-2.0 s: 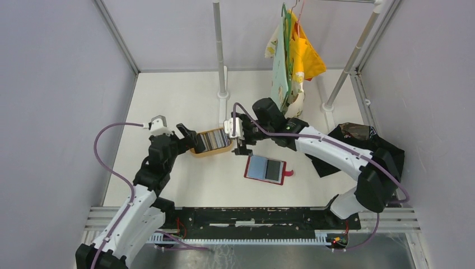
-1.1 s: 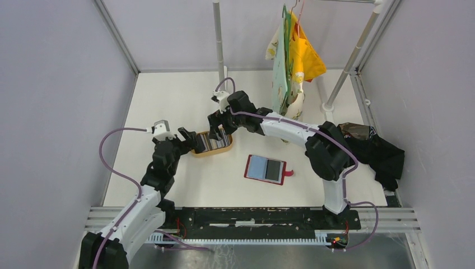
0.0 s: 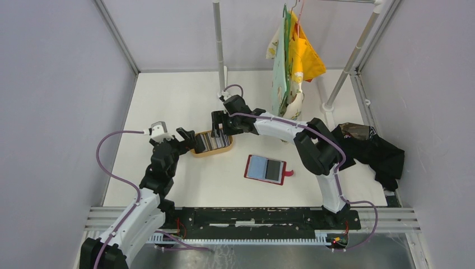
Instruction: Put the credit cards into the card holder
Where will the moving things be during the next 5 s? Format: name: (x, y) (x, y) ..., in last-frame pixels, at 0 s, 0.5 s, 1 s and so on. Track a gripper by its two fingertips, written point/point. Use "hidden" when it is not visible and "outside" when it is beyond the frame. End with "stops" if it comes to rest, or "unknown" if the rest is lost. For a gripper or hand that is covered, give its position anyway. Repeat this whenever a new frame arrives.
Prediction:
robot's right gripper: (213, 134)/(229, 132) (210, 136)/(228, 133) (208, 137)/(225, 135) (208, 139)/(221, 139) (205, 141)/(216, 142) (207, 141)/(217, 142) (214, 140)/(222, 141) (219, 139)/(225, 140) (225, 139)/(227, 139) (231, 134)/(231, 134) (235, 129)/(235, 129)

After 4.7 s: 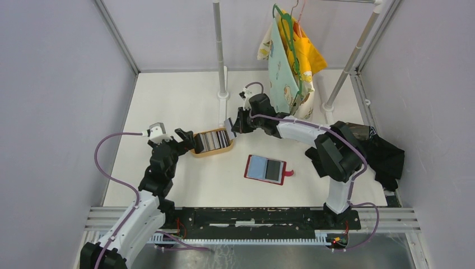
grey credit card with black stripe: (230, 129) (237, 136) (255, 151) (255, 154) (254, 155) (255, 157) (257, 161) (258, 166) (258, 166) (263, 169) (271, 173)
robot's left gripper: (173, 138)/(190, 131) (187, 135)/(202, 134) (205, 141)/(214, 151) (226, 153)/(233, 168) (242, 157)/(251, 172) (258, 157)/(258, 157) (256, 164)/(256, 164) (257, 170)/(257, 170) (257, 170)/(257, 170) (248, 160)/(254, 170) (234, 160)/(246, 167)
robot's right gripper: (233, 129)/(233, 129) (241, 137)/(241, 137) (260, 152)/(260, 152) (260, 153)/(260, 153) (260, 156)/(260, 156) (260, 156)/(260, 156) (265, 163)/(261, 141) (266, 170)/(262, 155) (261, 165)/(260, 161) (261, 163)/(261, 163) (276, 169)/(276, 169)

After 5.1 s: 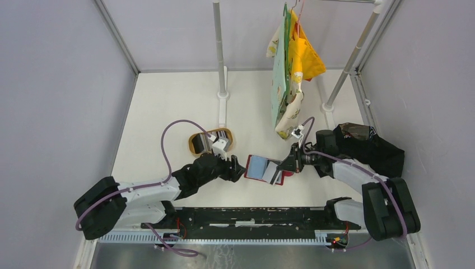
robot's left gripper: (234, 163)/(245, 168) (236, 161)/(248, 165) (239, 163)/(251, 168) (241, 166)/(250, 169) (243, 166)/(250, 169) (243, 166)/(250, 169) (243, 166)/(250, 169) stops
robot's right gripper: (277, 167)/(277, 167) (282, 159)/(282, 159) (281, 162)/(281, 162) (281, 162)/(281, 162) (279, 161)/(279, 161) (278, 164)/(278, 164) (275, 164)/(275, 164) (274, 164)/(274, 164) stops

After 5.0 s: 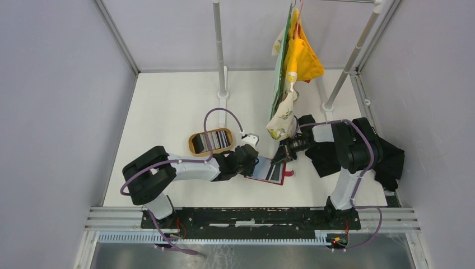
robot's left gripper: (247, 165)/(254, 167) (247, 164)/(255, 167) (261, 168)/(269, 172) (280, 175)/(280, 175) (274, 170)/(276, 170) (268, 165)/(274, 167) (263, 164)/(269, 166) (262, 164)/(268, 167) (250, 163)/(258, 166) (250, 163)/(254, 164) (249, 167)/(253, 168)
robot's right gripper: (271, 163)/(271, 163) (268, 162)/(268, 162) (268, 161)/(268, 162) (268, 161)/(268, 162) (268, 161)/(268, 162) (267, 160)/(269, 161) (271, 158)/(273, 159) (279, 151)/(281, 150) (286, 158)/(286, 151) (261, 170)/(261, 170) (265, 170)/(265, 170)

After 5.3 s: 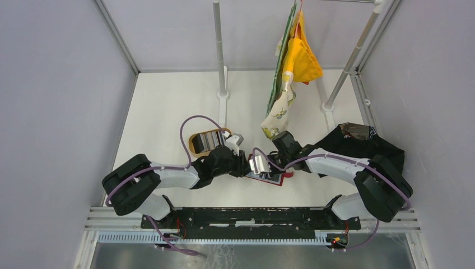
robot's left gripper: (249, 167)/(253, 168) (250, 166)/(255, 167) (249, 166)/(255, 167) (251, 168)/(256, 169) (254, 169)/(259, 170) (258, 170)/(263, 171) (269, 172)/(275, 175) (268, 169)/(275, 173) (230, 146)/(242, 149) (202, 138)/(216, 138) (197, 140)/(207, 139)
robot's right gripper: (266, 169)/(266, 169) (265, 170)/(265, 170) (264, 170)/(264, 170) (264, 170)/(264, 170) (264, 170)/(264, 170) (266, 171)/(265, 169) (274, 159)/(274, 157) stops

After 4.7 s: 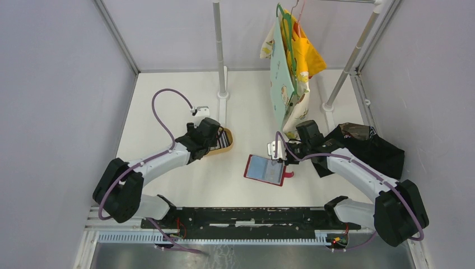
robot's left gripper: (197, 138)/(210, 137) (195, 141)/(204, 140) (195, 141)/(201, 140) (193, 141)/(198, 140) (193, 141)/(196, 140) (191, 141)/(192, 141) (188, 142)/(190, 142) (189, 144)/(191, 143) (190, 142)/(192, 142) stops

